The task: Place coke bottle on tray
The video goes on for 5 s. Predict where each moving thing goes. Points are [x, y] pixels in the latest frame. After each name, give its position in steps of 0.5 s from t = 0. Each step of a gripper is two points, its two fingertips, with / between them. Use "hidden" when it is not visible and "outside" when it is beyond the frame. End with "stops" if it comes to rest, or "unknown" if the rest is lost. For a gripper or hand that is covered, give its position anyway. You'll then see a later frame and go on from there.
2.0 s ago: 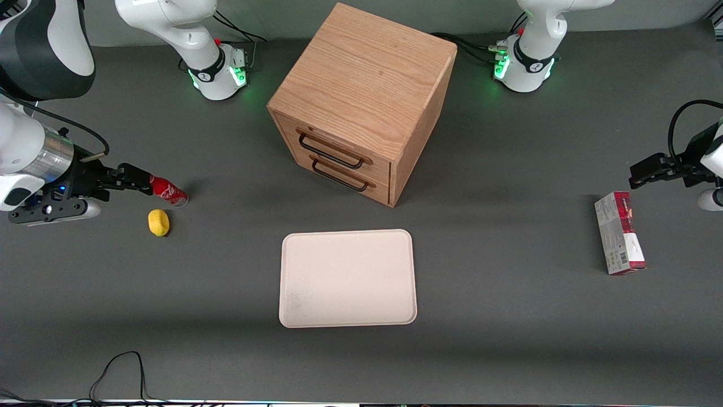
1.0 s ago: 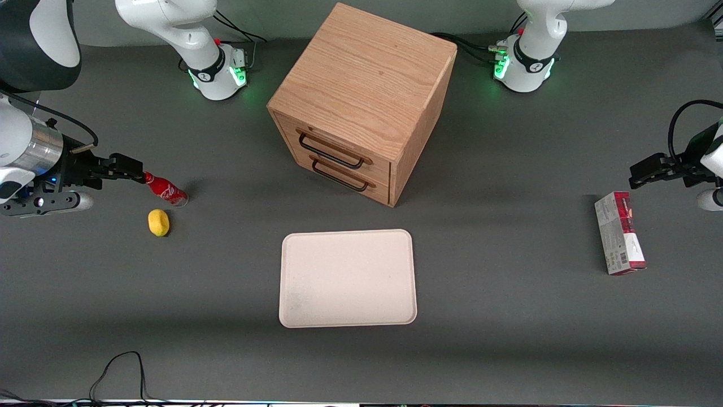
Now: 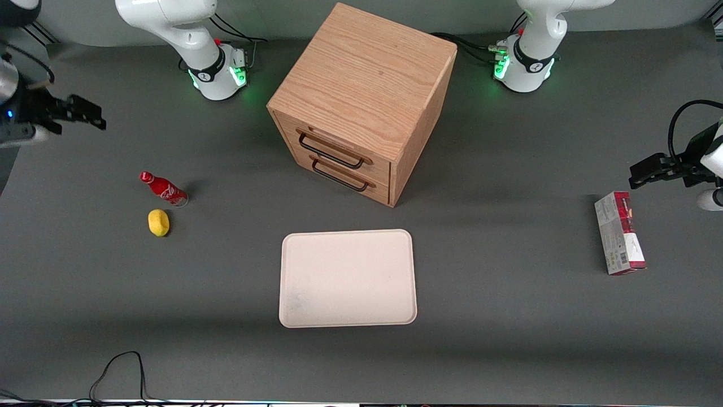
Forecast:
gripper: [64, 133]/[104, 129] [58, 107]/[95, 101] [61, 111]/[98, 105] [63, 113]/[100, 107] [87, 130]/[121, 124] [110, 154]/[142, 149] [125, 171]/[156, 166] [130, 177]/[161, 173] [138, 178]/[160, 175] [145, 178]/[155, 177] [138, 169]/[148, 168]

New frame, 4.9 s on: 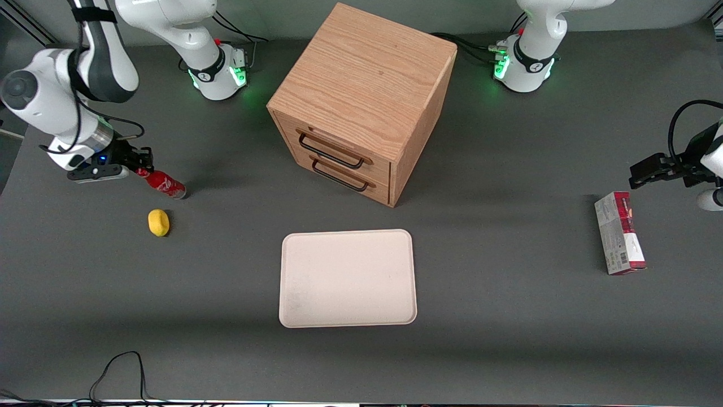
red coke bottle: [164, 183] [119, 158] [114, 171] [160, 204] [238, 249] [281, 280] [289, 295] [293, 298] stops
gripper: [141, 172]/[151, 170] [89, 145]/[102, 143] [72, 156]/[87, 155] [119, 191]/[133, 191] [218, 242]/[230, 246] [263, 271]/[274, 275] [273, 285]/[284, 289] [273, 286]/[289, 292] [263, 283]/[296, 295] [264, 284]/[296, 296] [247, 272]/[281, 283]

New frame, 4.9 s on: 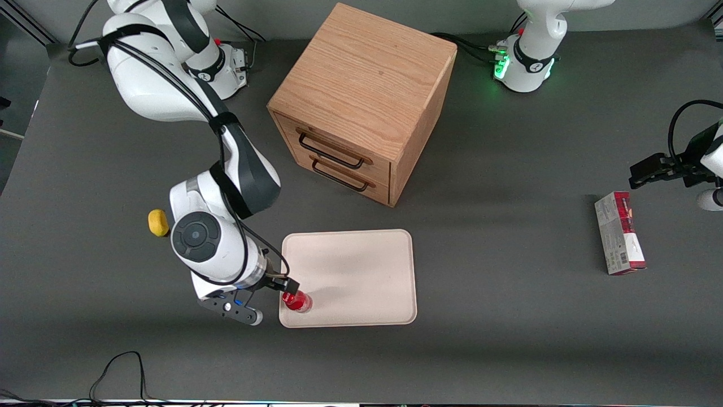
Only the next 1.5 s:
gripper: [256, 277]/[290, 289] [195, 252]/[233, 257] [142, 189]/[179, 186] [107, 161]/[146, 153]

